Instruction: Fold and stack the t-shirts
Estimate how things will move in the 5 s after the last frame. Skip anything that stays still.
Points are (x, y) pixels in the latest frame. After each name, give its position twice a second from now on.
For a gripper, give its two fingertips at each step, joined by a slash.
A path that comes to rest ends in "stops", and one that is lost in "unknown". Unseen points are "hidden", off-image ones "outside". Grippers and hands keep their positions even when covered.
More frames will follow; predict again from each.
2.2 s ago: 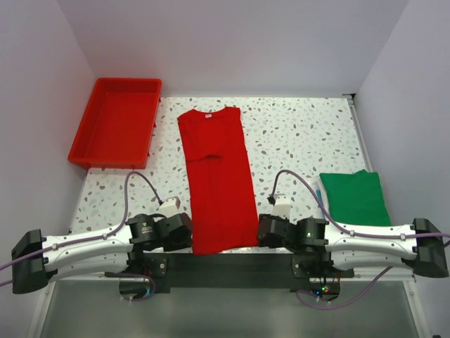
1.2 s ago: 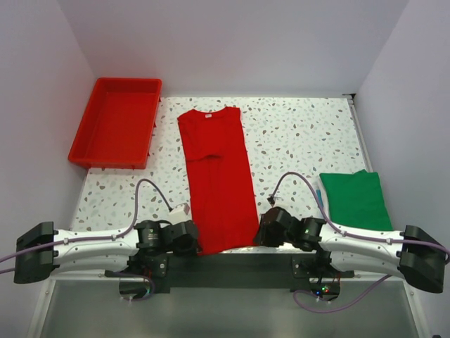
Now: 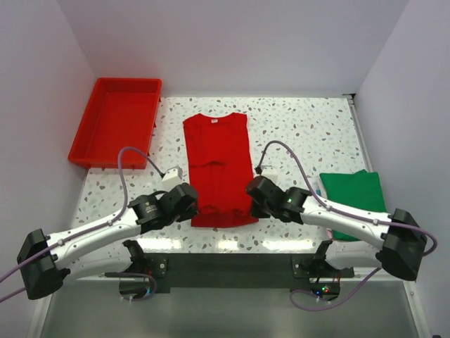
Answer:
red t-shirt: (219, 171) (219, 166) (219, 162) (219, 160) (219, 160) (218, 161) (218, 162) (218, 162) (219, 168) (222, 179) (225, 176)
robot's left gripper: (195, 209)/(195, 209) (195, 177)/(195, 177) (192, 166)/(192, 166) (181, 160)/(194, 154) (200, 185)/(200, 185) (192, 201)/(192, 201) (183, 201)/(193, 197) (188, 206)/(195, 202) (192, 204)/(192, 204) (190, 223)/(190, 223) (189, 200)/(189, 200)
robot's right gripper: (252, 211)/(252, 211) (244, 179)/(244, 179) (245, 167)/(245, 167) (240, 152)/(255, 154) (234, 183)/(241, 183) (244, 197)/(251, 198) (245, 199)/(256, 200) (247, 203)/(257, 204) (250, 203)/(250, 203) (251, 232)/(251, 232) (253, 204)/(253, 204)

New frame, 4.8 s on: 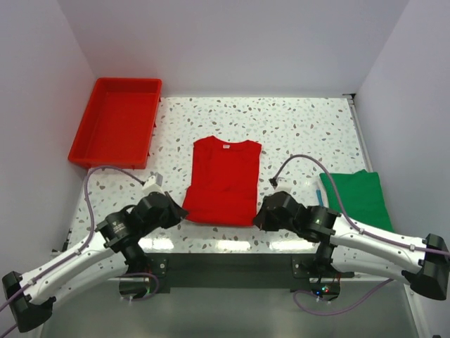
red t-shirt: (224, 182) (226, 169) (226, 159) (226, 160) (226, 160) (227, 160) (262, 150) (294, 144) (333, 148) (357, 154) (363, 155)
robot's left gripper: (187, 212)/(187, 212) (189, 175)/(189, 175) (193, 127)/(203, 122) (193, 136)/(198, 134) (202, 166)/(203, 166) (201, 157)/(202, 157) (199, 139)/(201, 139) (206, 142)/(208, 142) (216, 148)/(217, 148) (225, 152)/(227, 152) (230, 151)/(231, 152)
robot's right gripper: (254, 221)/(254, 221) (257, 181)/(257, 181) (251, 132)/(263, 136) (258, 154)/(274, 158) (246, 159)/(262, 163) (253, 164)/(253, 164) (287, 146)/(287, 146) (316, 136)/(316, 136) (347, 136)/(347, 136) (366, 143)/(366, 143) (373, 143)/(373, 143)

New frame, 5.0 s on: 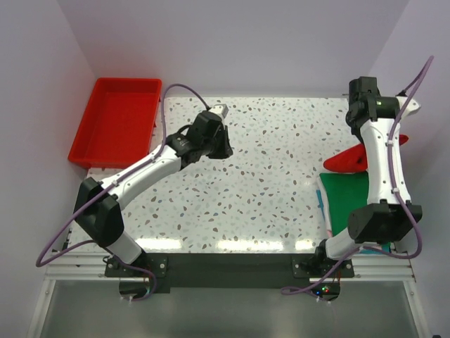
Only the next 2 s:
red t-shirt: (363, 155) (362, 179) (363, 201) stops
robot's left gripper: (230, 152)/(232, 152) (235, 158)/(238, 158) (230, 174)/(234, 175) (219, 176)/(224, 177) (198, 183)/(207, 184)
robot's right gripper: (374, 143)/(374, 143) (368, 162)/(379, 177) (355, 184)/(377, 207) (302, 173)/(325, 186) (252, 191)/(276, 190)

